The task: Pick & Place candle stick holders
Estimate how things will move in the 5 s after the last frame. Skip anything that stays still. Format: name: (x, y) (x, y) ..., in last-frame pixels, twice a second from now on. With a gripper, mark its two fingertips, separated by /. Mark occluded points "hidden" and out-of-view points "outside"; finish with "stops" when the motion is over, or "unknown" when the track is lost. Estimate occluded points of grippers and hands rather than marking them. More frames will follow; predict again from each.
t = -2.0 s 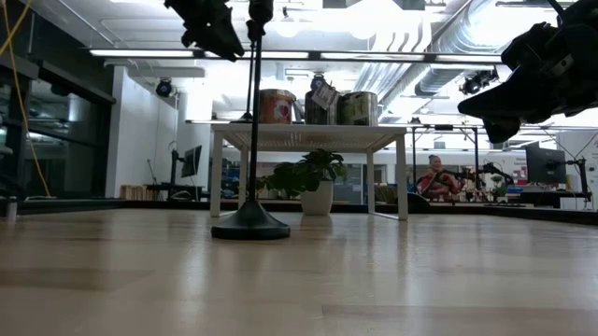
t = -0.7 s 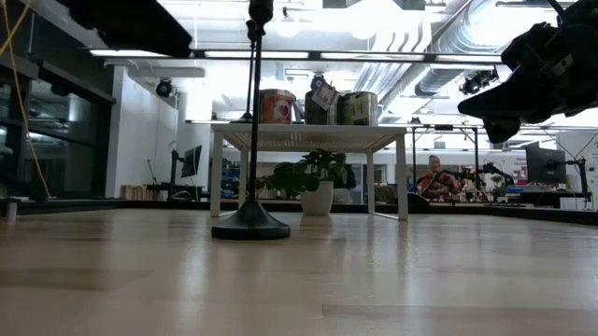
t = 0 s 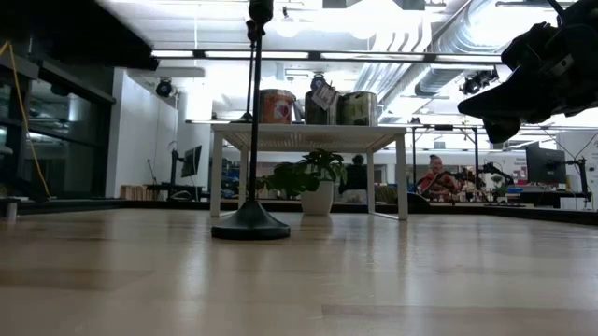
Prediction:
tall black candlestick holder: (254, 118) (254, 118) (254, 118) (254, 117) (255, 115) (255, 114) (288, 81) (329, 39) (323, 53) (307, 61) (306, 60)
robot's left gripper: (155, 55)/(149, 42) (172, 70)/(172, 65) (220, 93)/(231, 85) (259, 88)/(273, 77) (267, 70)/(279, 61) (268, 61)/(269, 60) (309, 22)/(310, 21) outside (323, 24)/(324, 24) (308, 33)/(309, 33) (306, 40)/(307, 40)

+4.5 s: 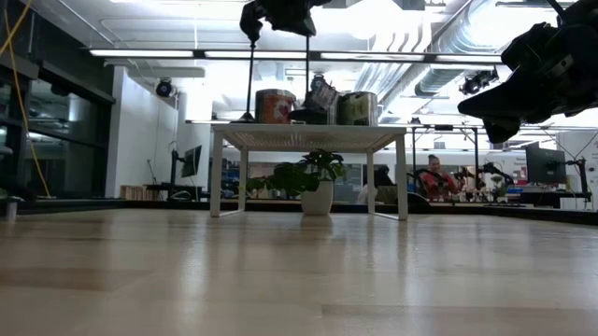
robot's left gripper: (308, 33)/(309, 33) (306, 40)/(307, 40) (308, 38)/(308, 38) (300, 29)/(301, 29) (301, 35)/(302, 35) (299, 38)/(299, 38) (302, 42)/(303, 41) (304, 45)/(311, 45) (306, 45)/(315, 45) (284, 39)/(308, 43) (312, 26)/(334, 29)

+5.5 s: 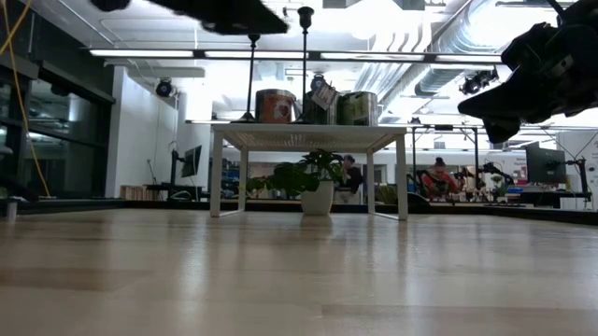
robot's left gripper: (271, 27)/(286, 27) (221, 58)/(221, 48) (187, 71)/(185, 58) (179, 75)/(172, 62) (167, 90)/(158, 78) (160, 95)/(148, 81) stops
robot's right gripper: (460, 109)/(460, 109) (460, 109)/(460, 109) (460, 109)/(460, 109) (460, 109)/(460, 109) (460, 109)/(460, 109) (460, 109)/(460, 109) (460, 109)/(460, 109) (460, 109)/(459, 109) (459, 108)/(459, 108) (481, 121)/(481, 121) (518, 130)/(518, 130)

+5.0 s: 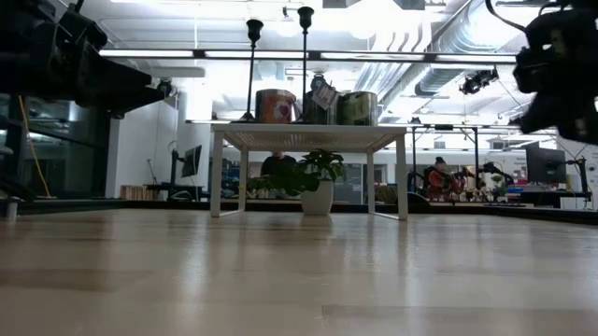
robot's right gripper: (518, 130)/(518, 130) outside outside outside outside outside outside outside outside outside outside

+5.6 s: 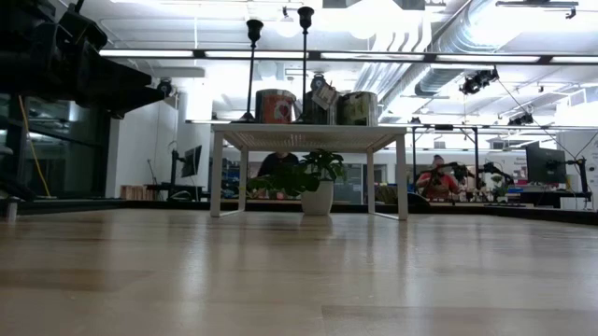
short black candlestick holder: hidden hidden (534, 84) (468, 69) (392, 63) (366, 71) (357, 79) stops
robot's right gripper: outside outside (588, 87)/(588, 87) (453, 57)/(453, 58) (387, 41)/(387, 41) (356, 66)/(356, 66) (350, 76)/(350, 76) (350, 80)/(350, 80) (349, 83)/(350, 83) (348, 82)/(352, 85) (364, 76)/(373, 82)

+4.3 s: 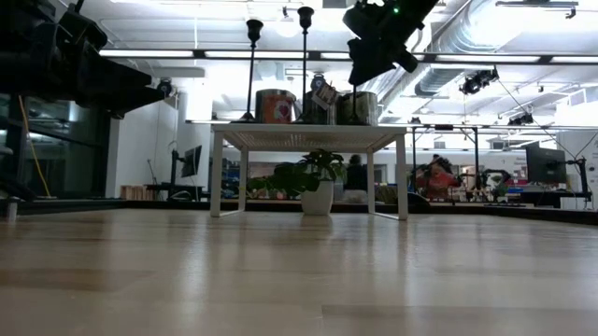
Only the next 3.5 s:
robot's right gripper: (349, 83)/(351, 84) (349, 80)/(358, 84) (382, 80)/(389, 90) (439, 81)/(427, 103) (460, 75)/(441, 98) (495, 58)/(467, 85) (488, 84)/(470, 107) (475, 86)/(463, 107)

